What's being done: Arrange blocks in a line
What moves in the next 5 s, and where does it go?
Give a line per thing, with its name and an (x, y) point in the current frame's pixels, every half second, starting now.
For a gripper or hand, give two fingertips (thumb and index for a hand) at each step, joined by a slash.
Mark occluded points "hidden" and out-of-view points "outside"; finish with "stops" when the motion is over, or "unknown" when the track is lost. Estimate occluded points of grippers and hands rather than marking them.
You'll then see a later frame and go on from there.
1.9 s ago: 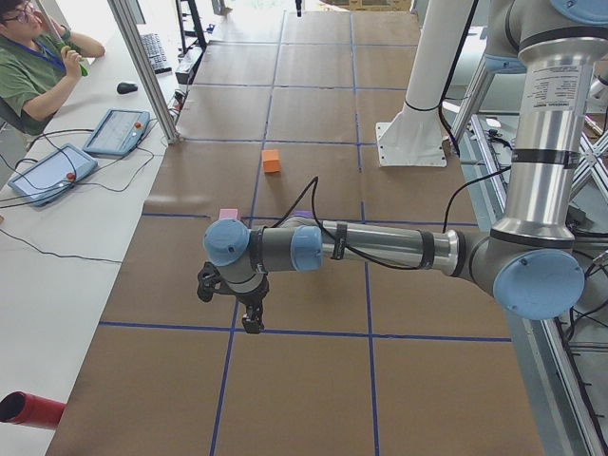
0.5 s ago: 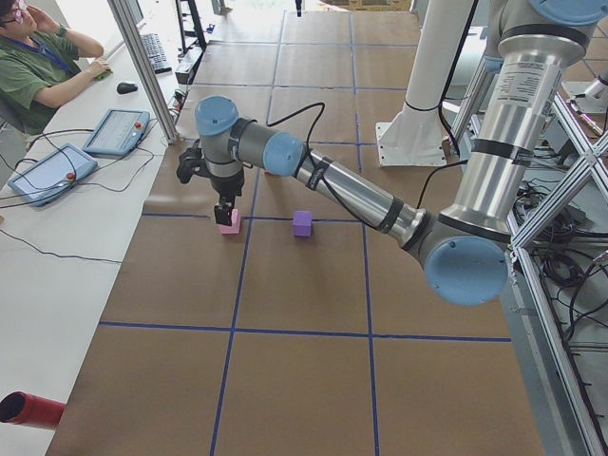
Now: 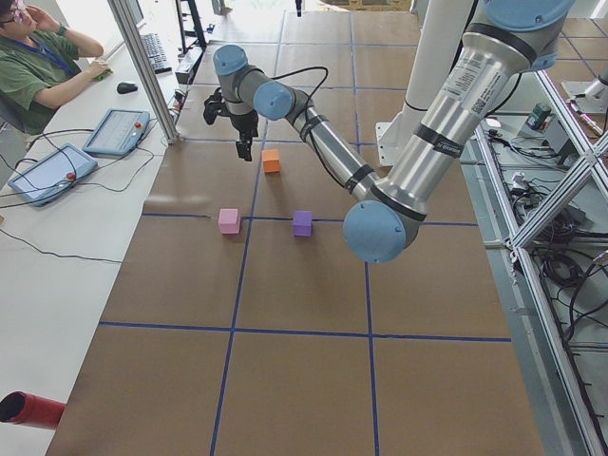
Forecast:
human hand on the left: (32, 19)/(23, 8) (34, 20)/(25, 9) (35, 21)/(27, 11) (39, 25)/(31, 17) (46, 32)/(38, 28) (50, 36)/(43, 33) (53, 32)/(47, 28) (52, 30)/(47, 25) (47, 30)/(41, 24) (43, 30)/(36, 23) (41, 28)/(33, 21)
robot's left gripper: (249, 161)/(255, 139) (270, 141)/(273, 122) (283, 146)/(282, 130) (284, 151)/(282, 136) (273, 157)/(272, 142) (264, 163)/(263, 147) (267, 163)/(266, 148) (273, 166)/(272, 151) (272, 168)/(272, 154) (267, 161)/(267, 152) (272, 152)/(273, 143)

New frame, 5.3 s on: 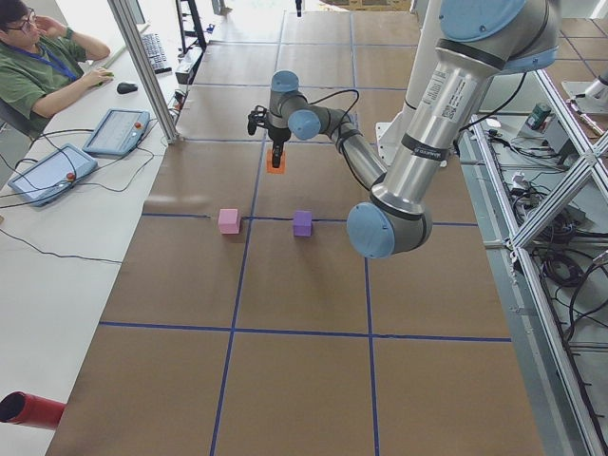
orange block: (275, 162) (268, 187) (262, 198) (257, 208) (259, 214) (261, 220) (264, 220) (268, 221) stops
human hand on the left: (40, 27)/(31, 19) (39, 24)/(30, 15) (39, 24)/(30, 15) (39, 24)/(29, 14) (37, 22)/(26, 14) (36, 21)/(23, 15) (35, 22)/(25, 22) (35, 22)/(26, 28) (34, 23)/(28, 34) stops
robot's left gripper: (275, 169)/(277, 160) (269, 193)/(271, 183) (259, 204)/(262, 193) (256, 215)/(259, 204) (258, 221)/(261, 210) (260, 225)/(263, 215) (265, 225)/(268, 214) (266, 226)/(271, 211) (265, 225)/(270, 206) (246, 216)/(254, 195) (232, 235)/(239, 209)

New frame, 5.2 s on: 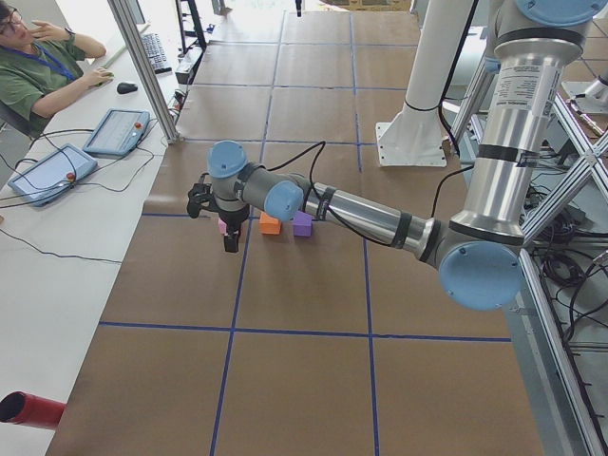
robot's left gripper: (234, 249)/(240, 221) (237, 290)/(241, 259) (240, 316)/(241, 284) (244, 328)/(246, 294) (247, 336)/(254, 302) (248, 338)/(256, 304) (249, 339)/(257, 305) (252, 341)/(259, 307) (261, 347)/(267, 312) stops

